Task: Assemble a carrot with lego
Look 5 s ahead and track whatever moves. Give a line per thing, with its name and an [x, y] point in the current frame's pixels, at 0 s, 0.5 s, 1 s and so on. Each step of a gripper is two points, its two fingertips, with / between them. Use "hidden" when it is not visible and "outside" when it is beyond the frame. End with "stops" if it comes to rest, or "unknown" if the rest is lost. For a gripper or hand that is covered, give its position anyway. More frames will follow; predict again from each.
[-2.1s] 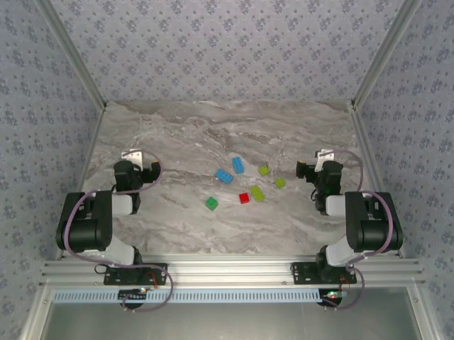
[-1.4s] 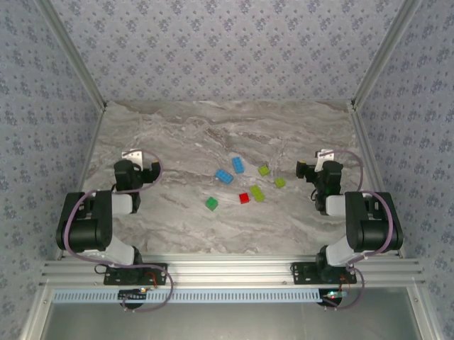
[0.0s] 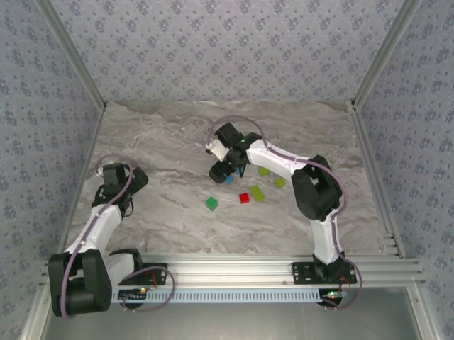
long blue lego brick: [224, 176] [224, 176] hidden hidden hidden hidden hidden hidden hidden hidden [211, 201]
robot's right gripper: [216, 176]/[228, 163] [219, 182]/[229, 170] [220, 181]/[228, 173] [223, 179]/[227, 174] [224, 180]/[230, 176] [214, 197]/[220, 192] [212, 200]/[217, 195] [210, 203]/[215, 198] stops

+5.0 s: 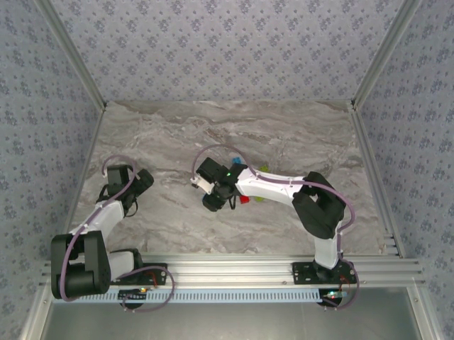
long blue lego brick: [211, 201] [209, 200] [208, 200] [213, 204] [218, 208] stops
robot's right gripper: [210, 205]/[215, 199] [207, 204]/[212, 198] [207, 204]/[212, 198] [212, 207]/[216, 201] [219, 209]/[223, 203] [218, 211]/[223, 206] stops

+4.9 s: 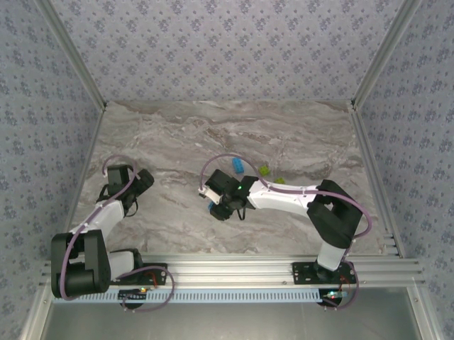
long blue lego brick: [217, 208] hidden hidden hidden [219, 181] stops
robot's right gripper: [217, 214]/[222, 208] [220, 191]/[225, 185] [219, 186]/[224, 181] [215, 184]/[221, 179] [212, 183]/[223, 173] [229, 152]/[244, 146] [232, 165]/[246, 160] [236, 166]/[243, 164] [235, 160]/[242, 157] [221, 174]/[227, 170] [219, 182]/[224, 177]

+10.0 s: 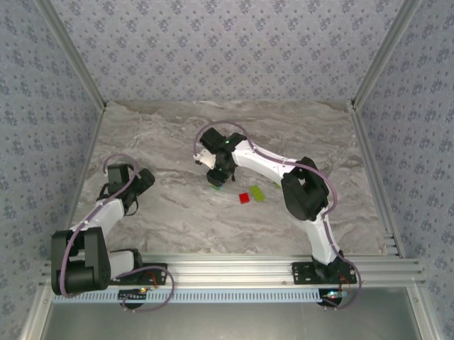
long blue lego brick: hidden hidden hidden [225, 184] hidden hidden hidden [219, 176] stops
robot's right gripper: [217, 186]/[221, 180] [217, 186]/[221, 180] [218, 185]/[222, 179] [222, 188]/[227, 182] [219, 177]/[224, 171] [217, 178]/[222, 172] [217, 180]/[223, 174] [214, 181]/[227, 168] [244, 188]/[260, 178] [239, 199]/[255, 192] [239, 200]/[249, 196]

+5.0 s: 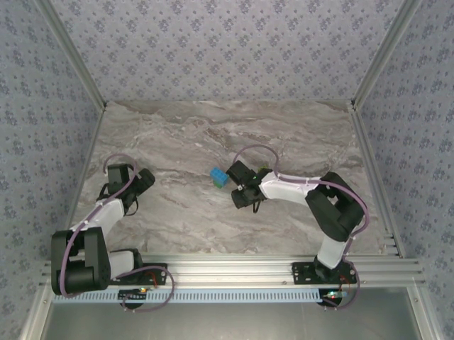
robot's right gripper: [239, 200]/[249, 196] [242, 195]/[249, 192] [222, 167]/[228, 162] [217, 176]/[222, 171] stops

